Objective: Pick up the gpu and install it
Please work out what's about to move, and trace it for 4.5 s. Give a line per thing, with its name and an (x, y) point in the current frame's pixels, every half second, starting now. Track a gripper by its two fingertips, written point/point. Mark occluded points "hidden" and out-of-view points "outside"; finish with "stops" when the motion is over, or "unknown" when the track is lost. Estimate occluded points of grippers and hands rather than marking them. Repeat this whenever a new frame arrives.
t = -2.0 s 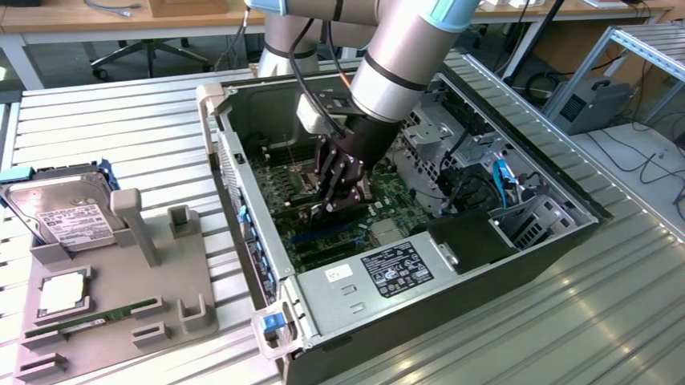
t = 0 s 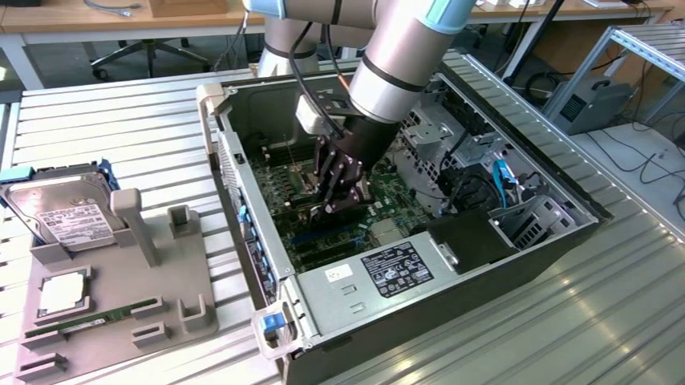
gripper: (318, 209)/(323, 218) (317, 207)/(324, 221) (317, 205)/(325, 220) (318, 194)/(327, 210) (319, 192)/(325, 204) (329, 195)/(330, 196) (336, 193)/(336, 194) (337, 193)/(338, 194) (344, 193)/(344, 193) (353, 192)/(353, 193)

